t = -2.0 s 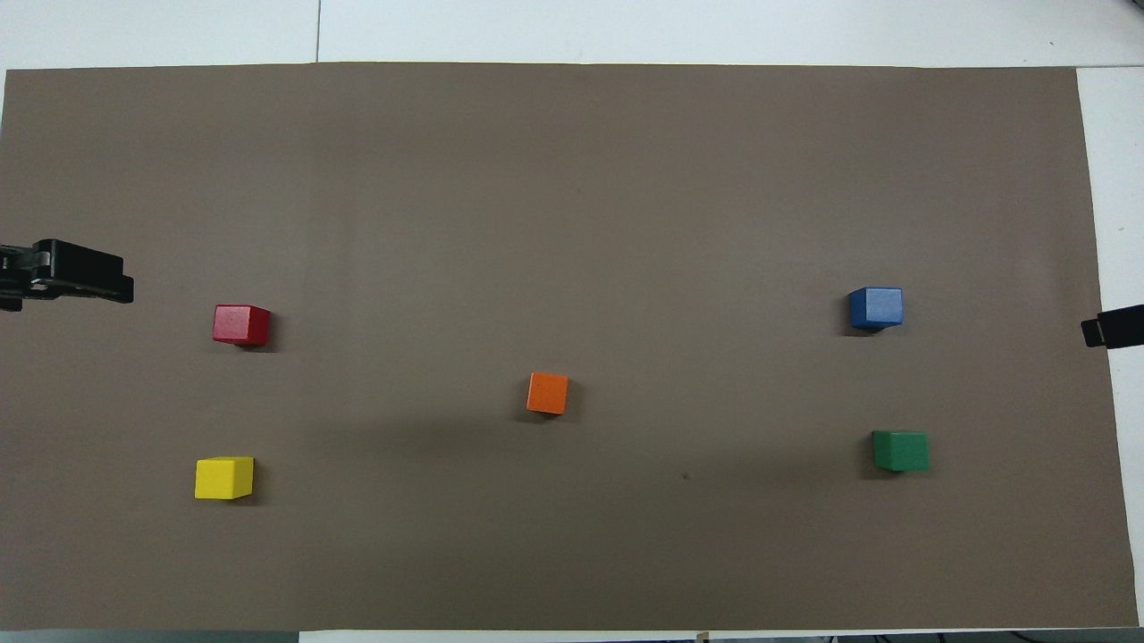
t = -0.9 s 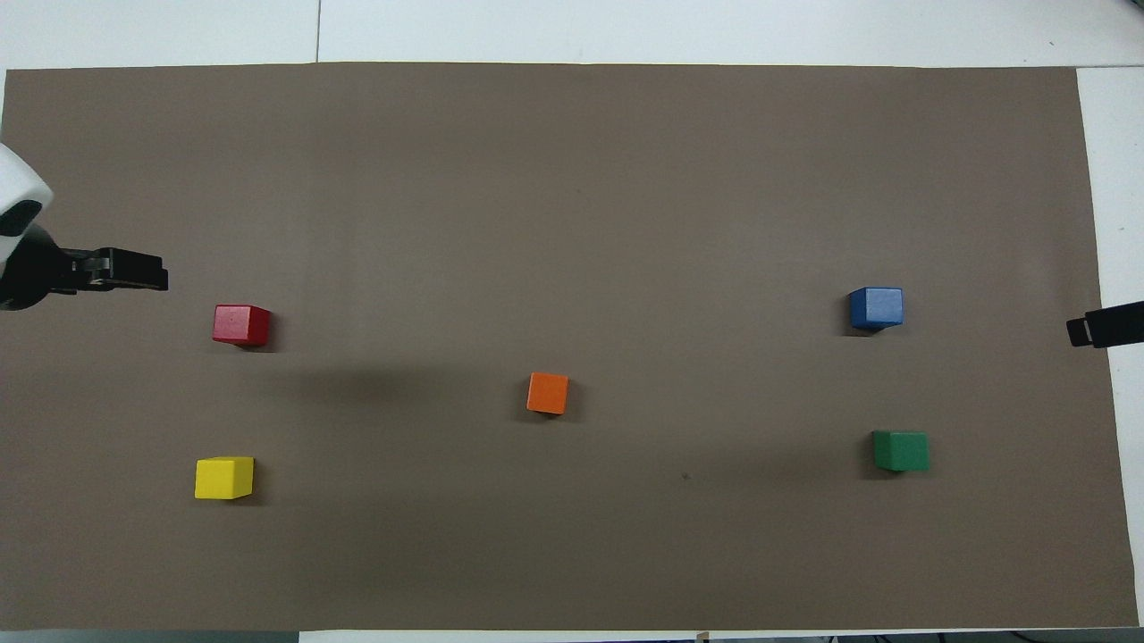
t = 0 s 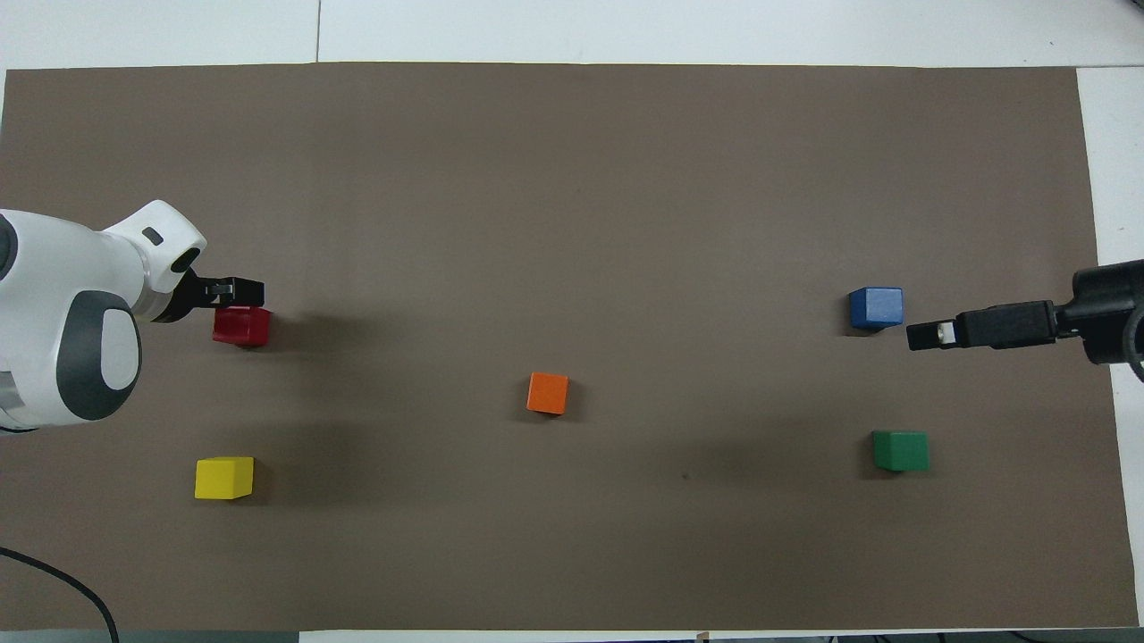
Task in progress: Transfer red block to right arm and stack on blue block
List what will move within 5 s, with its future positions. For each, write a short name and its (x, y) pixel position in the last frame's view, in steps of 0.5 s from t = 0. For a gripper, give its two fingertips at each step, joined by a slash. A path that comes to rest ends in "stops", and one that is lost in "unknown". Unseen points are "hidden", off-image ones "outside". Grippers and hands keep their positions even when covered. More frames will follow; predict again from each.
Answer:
red block: (241, 325) (241, 325) (245, 325) (285, 329) (387, 428) (479, 454) (505, 456) (525, 438) (523, 437) stops
robot's left gripper: (255, 295)/(190, 299) (267, 314)/(204, 317) (263, 322)/(227, 325) (310, 312)/(271, 331) (408, 390)/(372, 443) (522, 409)/(509, 473) (510, 417)/(512, 481) (526, 404)/(538, 466) (524, 405)/(537, 466) (519, 403)/(532, 463) (514, 394)/(531, 468)
robot's right gripper: (938, 337)/(909, 338) (848, 328)/(864, 324) (760, 364)/(806, 365) (672, 383)/(738, 373) (630, 386)/(700, 372) (588, 416)/(660, 396) (564, 429)/(635, 412) (515, 442)/(588, 430) (485, 458)/(562, 445) (490, 450)/(534, 439) (487, 445)/(530, 434)

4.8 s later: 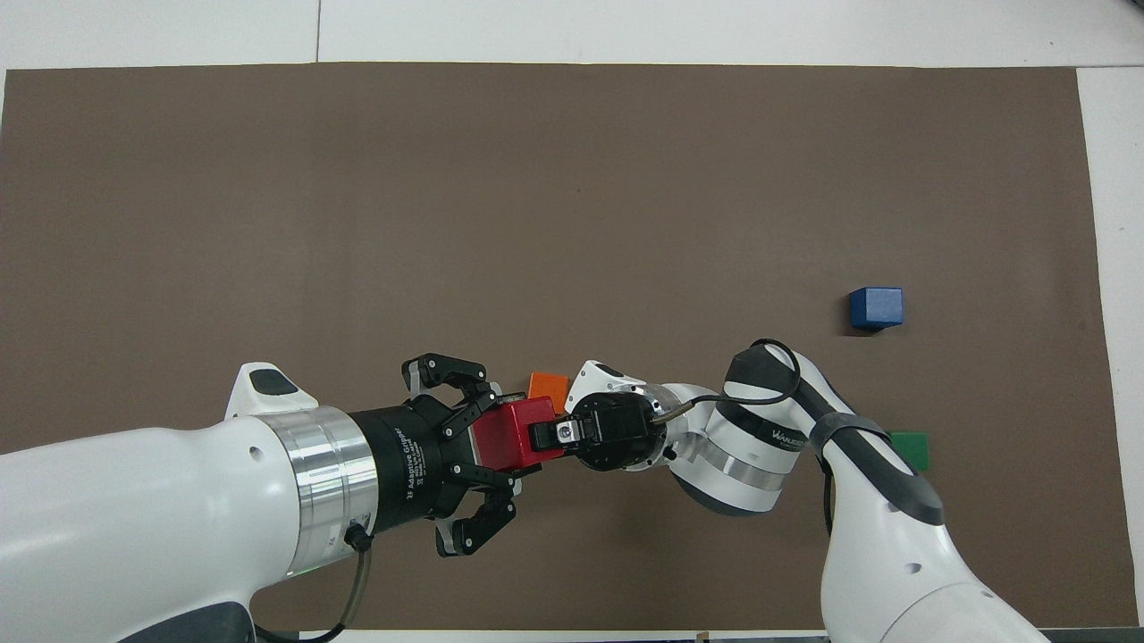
red block: (518, 434) (520, 424) (557, 402) (665, 390) (778, 398) (861, 383) (903, 331) (895, 310) (893, 298) stops
robot's left gripper: (517, 401)/(531, 461) (471, 354)/(500, 462) (229, 285)/(243, 391) (107, 312)/(60, 395) (101, 331)/(3, 376) (144, 365)/(36, 387) (137, 348)/(32, 361) (167, 344)/(65, 354) (153, 346)/(49, 356) (150, 346)/(45, 356) (151, 334)/(46, 344)
robot's right gripper: (489, 448)/(533, 437) (487, 440)/(531, 430) (516, 421)/(555, 405) (631, 405)/(661, 381) (764, 434)/(756, 426) (880, 390)/(843, 392) (934, 335)/(885, 343) (906, 314)/(864, 320) (914, 294)/(874, 297) stops

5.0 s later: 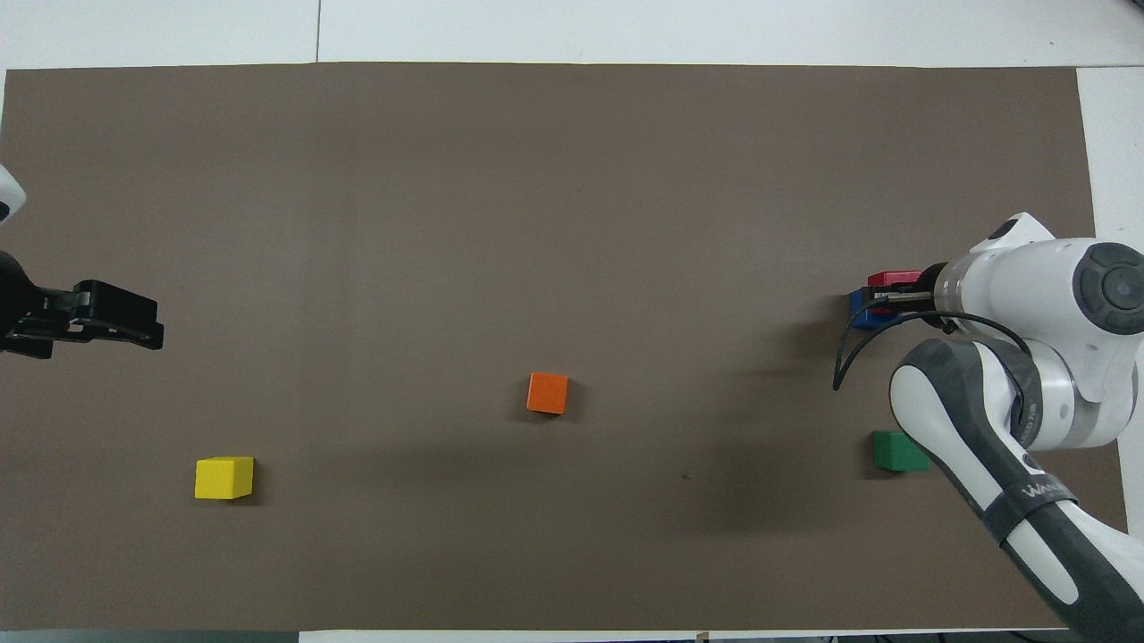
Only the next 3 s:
robot's left gripper: (151, 334)/(46, 344) (156, 315)/(53, 324) (157, 315)/(54, 325) (159, 299)/(58, 308) stops
robot's right gripper: (910, 295)/(872, 295) (912, 295)/(866, 295) (926, 293)/(860, 292) (988, 260)/(910, 264) (1095, 305)/(997, 311) (1126, 312)/(1024, 318) outside/(1045, 289)

